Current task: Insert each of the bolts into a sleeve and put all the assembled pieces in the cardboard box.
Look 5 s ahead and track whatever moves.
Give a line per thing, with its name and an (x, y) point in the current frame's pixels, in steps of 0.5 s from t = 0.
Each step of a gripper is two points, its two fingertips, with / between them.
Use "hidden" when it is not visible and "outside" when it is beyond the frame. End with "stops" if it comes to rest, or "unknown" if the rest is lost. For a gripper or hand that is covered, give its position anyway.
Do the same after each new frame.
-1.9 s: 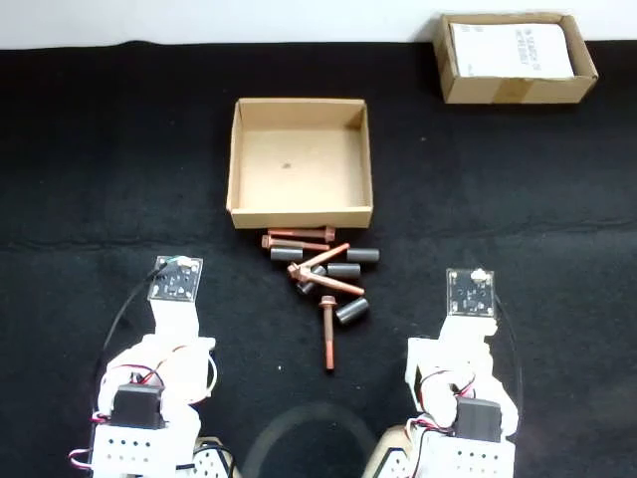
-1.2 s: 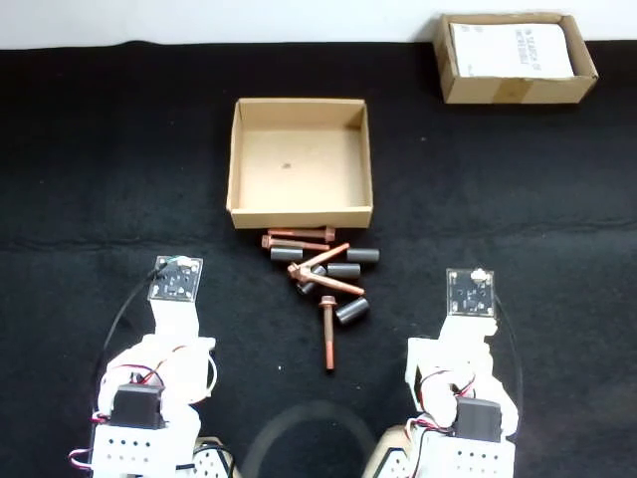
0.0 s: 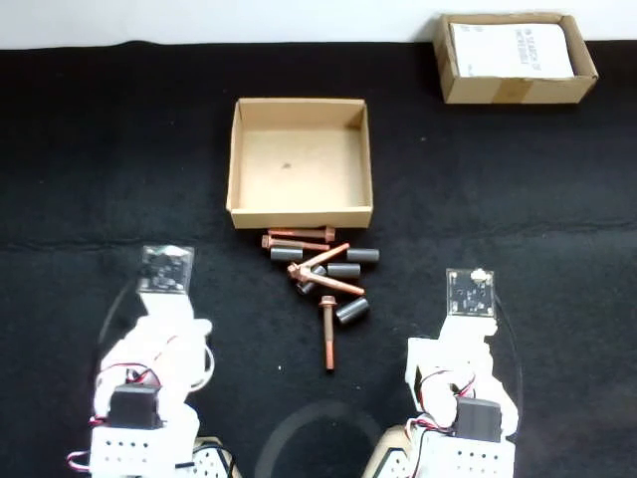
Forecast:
left gripper: (174, 327)/(180, 327) (108, 239)/(115, 239) (102, 330)/(108, 330) (132, 331)/(139, 331) (163, 333)/(170, 333) (188, 334)/(195, 334) (189, 331)/(196, 330) (184, 328)/(191, 325) stops
right gripper: (444, 351)/(451, 351) (444, 351)/(451, 351) (444, 351)/(451, 351) (440, 333)/(448, 333) (437, 316)/(444, 316) (435, 303)/(443, 303) (438, 308)/(448, 306) (393, 315)/(408, 303) (354, 319)/(371, 299) (347, 321)/(362, 297) (340, 323)/(353, 295)

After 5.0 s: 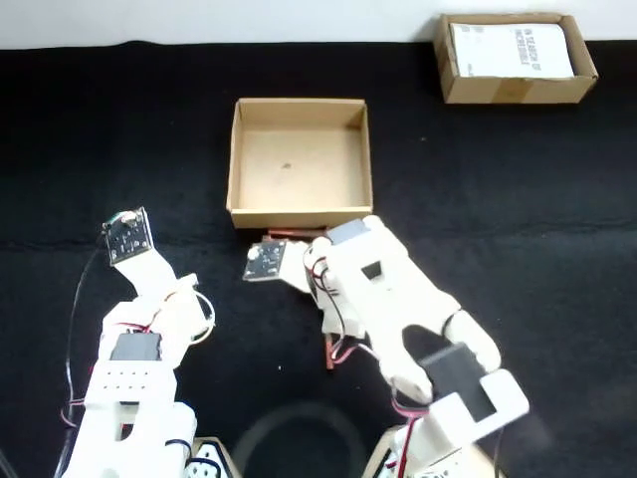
copper bolt: (328, 332) (320, 335) (311, 338) (307, 339) (306, 340) (306, 340) (306, 340) (303, 340) (302, 341) (301, 321) (305, 256)
left gripper: (180, 327)/(187, 324) (180, 327)/(187, 324) (180, 327)/(187, 324) (180, 327)/(187, 324) (186, 329)/(193, 327) (199, 321)/(210, 320) (232, 325)/(252, 326) (266, 327)/(296, 328) (290, 327)/(311, 328) (296, 306)/(310, 308) (296, 238)/(311, 239)
right gripper: (340, 323)/(353, 295) (345, 311)/(357, 289) (350, 300)/(361, 283) (378, 276)/(391, 263) (445, 269)/(464, 263) (484, 305)/(503, 306) (478, 323)/(497, 326) (474, 324)/(493, 327) (473, 323)/(492, 326) (478, 319)/(498, 322) (451, 315)/(477, 316)

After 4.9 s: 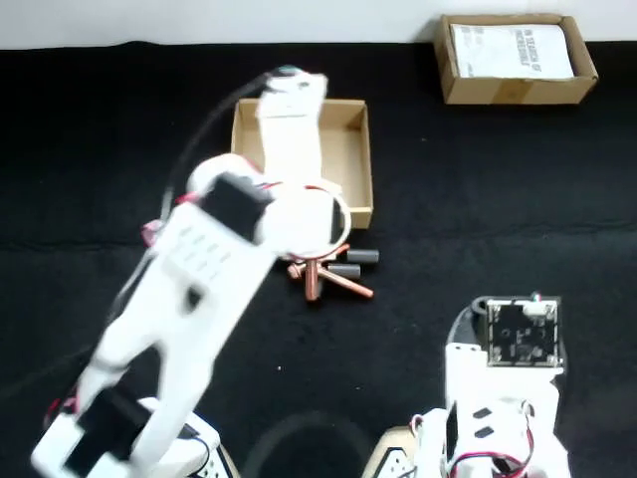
copper bolt: (312, 257) (277, 251) (261, 243) (275, 229) (292, 217) (317, 223) (328, 222) (337, 234) (342, 239) (341, 232) (346, 244)
black sleeve: (480, 316) (412, 323) (360, 309) (338, 281) (329, 281) (332, 283) (333, 284) (335, 284) (339, 283) (345, 281) (350, 280)
left gripper: (304, 239)/(318, 241) (266, 232)/(282, 231) (247, 225)/(266, 223) (255, 215)/(278, 213) (272, 204)/(296, 203) (299, 207)/(324, 209) (311, 206)/(336, 209) (321, 216)/(344, 219) (325, 220)/(348, 223) (323, 214)/(347, 216) (322, 229)/(347, 242)
right gripper: (465, 312)/(491, 315) (397, 326)/(424, 320) (346, 316)/(373, 304) (324, 285)/(351, 275) (316, 283)/(341, 272) (319, 286)/(343, 273) (321, 288)/(344, 274) (323, 289)/(346, 274) (327, 287)/(350, 272) (333, 284)/(355, 269) (338, 282)/(361, 268)

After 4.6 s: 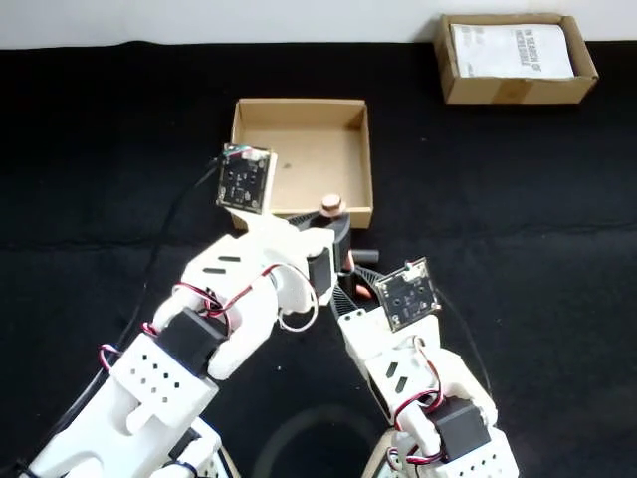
copper bolt: (341, 231) (347, 247) (353, 262) (359, 278) (381, 199) hidden hidden hidden hidden (309, 197) (306, 204)
black sleeve: (346, 281) (351, 280) (355, 279) (359, 279) (381, 200) hidden hidden hidden hidden (299, 193) (296, 202)
left gripper: (322, 213)/(346, 215) (322, 233)/(347, 249) (321, 254)/(347, 282) (320, 274)/(347, 316) (200, 231)/(213, 230) (170, 250)/(180, 249) (159, 258)/(168, 258) (163, 259)/(172, 259) stops
right gripper: (334, 284)/(356, 269) (338, 281)/(362, 268) (342, 279)/(367, 268) (346, 276)/(372, 267) (366, 200)/(393, 194) (362, 186)/(378, 171) (346, 186)/(354, 168) (315, 195)/(321, 175) (303, 198)/(314, 175) (316, 197)/(334, 175) (339, 239)/(358, 219)

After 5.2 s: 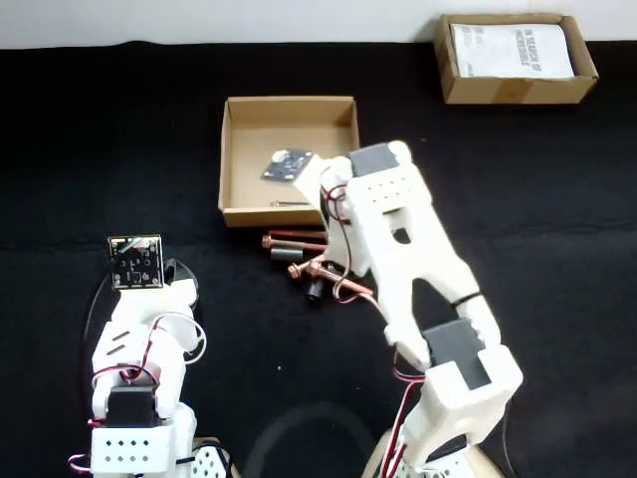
black sleeve: (317, 285) (317, 285) (316, 284) (316, 283) (316, 283) (316, 283) (316, 283) (316, 283) hidden hidden (307, 269)
left gripper: (165, 259)/(174, 259) (165, 259)/(174, 259) (165, 259)/(174, 259) (165, 259)/(174, 259) (165, 262)/(174, 262) (161, 277)/(171, 277) (157, 293)/(168, 293) (261, 289)/(279, 289) (308, 334)/(324, 340) (313, 285)/(333, 292) (310, 264)/(335, 267)
right gripper: (348, 268)/(367, 247) (353, 267)/(369, 244) (359, 264)/(372, 241) (369, 243)/(379, 227) (399, 208)/(413, 196) (461, 265)/(478, 260) (524, 321)/(543, 325) (532, 356)/(549, 362) (530, 376)/(548, 384) (535, 375)/(552, 382) (523, 365)/(540, 371)

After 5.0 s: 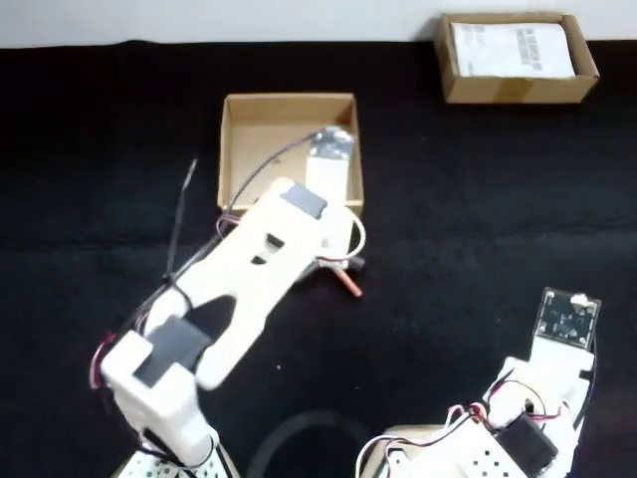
black sleeve: hidden hidden hidden hidden hidden (294, 204) (294, 204) (294, 204) hidden hidden (495, 308)
black sleeve: (349, 261) (349, 261) (348, 260) (347, 260) (346, 260) (346, 261) (345, 261) hidden (363, 236) hidden hidden
copper bolt: (337, 271) (337, 271) (337, 271) (337, 271) (336, 272) (336, 274) (336, 274) (338, 271) (337, 273) (329, 282) (328, 245)
left gripper: (310, 264)/(335, 267) (311, 264)/(338, 266) (313, 263)/(341, 265) (314, 264)/(343, 266) (311, 271)/(340, 272) (308, 277)/(338, 279) (310, 276)/(341, 276) (315, 265)/(343, 263) (322, 257)/(337, 252) (323, 267)/(336, 267) (323, 225)/(337, 227)
right gripper: (523, 365)/(540, 371) (521, 364)/(539, 370) (519, 363)/(537, 369) (517, 362)/(535, 367) (513, 357)/(531, 362) (509, 352)/(527, 357) (504, 348)/(522, 352) (504, 348)/(522, 352) (504, 348)/(522, 352) (506, 344)/(524, 348) (483, 306)/(508, 310)

